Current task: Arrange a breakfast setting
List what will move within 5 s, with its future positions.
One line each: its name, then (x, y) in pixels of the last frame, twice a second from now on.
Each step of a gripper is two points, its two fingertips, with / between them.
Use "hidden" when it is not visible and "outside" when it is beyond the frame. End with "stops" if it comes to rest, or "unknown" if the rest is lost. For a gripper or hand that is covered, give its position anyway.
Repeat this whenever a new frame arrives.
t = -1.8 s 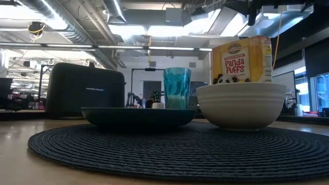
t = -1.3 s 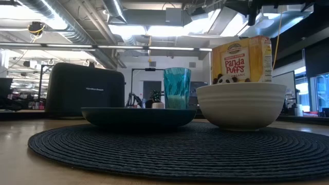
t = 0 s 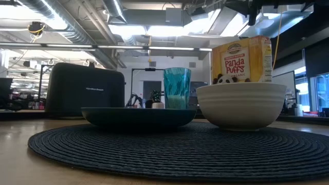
red apple: hidden hidden (1, 33) (54, 53) (106, 74) (147, 91) stops
robot's left gripper: outside outside outside (134, 33)/(134, 33) (141, 57)/(141, 57) (144, 63)/(141, 59) (177, 19)/(178, 15) (168, 5)/(169, 1) (163, 7)/(162, 3) (163, 6)/(162, 2) (156, 9)/(155, 5)
robot's right gripper: outside/(226, 6) outside/(226, 6) outside/(227, 5) outside/(237, 0) outside/(240, 11) outside/(246, 4) (261, 6)/(259, 19) outside/(277, 8) outside outside outside

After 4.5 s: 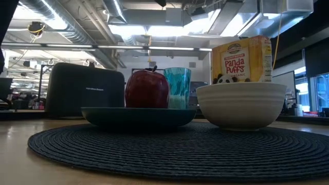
robot's left gripper: (163, 6)/(162, 2) (156, 9)/(155, 5) (157, 9)/(155, 5) (157, 9)/(155, 5) (157, 9)/(155, 5) (157, 9)/(155, 5) (157, 9)/(155, 5) (157, 9)/(155, 5) (158, 8)/(157, 4) (160, 6)/(159, 1) outside

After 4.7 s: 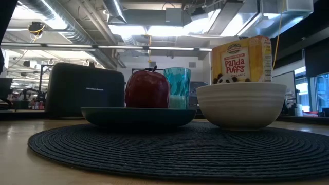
iridescent metal spoon: hidden hidden hidden hidden hidden hidden hidden hidden hidden (154, 2) (95, 60)
robot's left gripper: outside outside outside outside outside outside outside outside outside outside (100, 58)/(100, 58)

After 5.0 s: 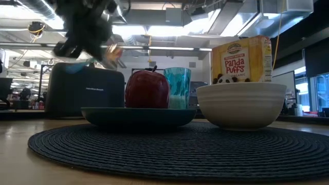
red apple: (147, 91) (147, 91) (147, 91) (153, 91) (166, 91) (161, 91) stops
iridescent metal spoon: (95, 60) (75, 104) (77, 110) (77, 119) (75, 125) stops
dark green plate: (139, 118) (139, 118) (139, 118) (144, 118) (147, 118) stops
robot's left gripper: (100, 58)/(100, 58) (78, 104)/(78, 104) (80, 108)/(80, 108) (86, 118)/(87, 117) (85, 97)/(92, 90) (105, 21)/(107, 14) outside outside (97, 15)/(97, 15) (92, 29)/(92, 29) (86, 31)/(86, 31)
robot's right gripper: outside outside outside outside outside outside outside outside (250, 12)/(250, 12) (259, 33)/(259, 33) (261, 42)/(261, 42)

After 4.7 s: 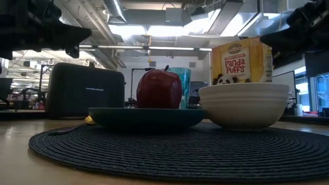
robot's left gripper: (90, 31)/(90, 31) (82, 34)/(82, 34) (78, 40)/(78, 40) stops
robot's right gripper: (261, 40)/(261, 40) (262, 40)/(262, 40) (264, 41)/(264, 41) (257, 46)/(257, 46) (257, 49)/(257, 49) stops

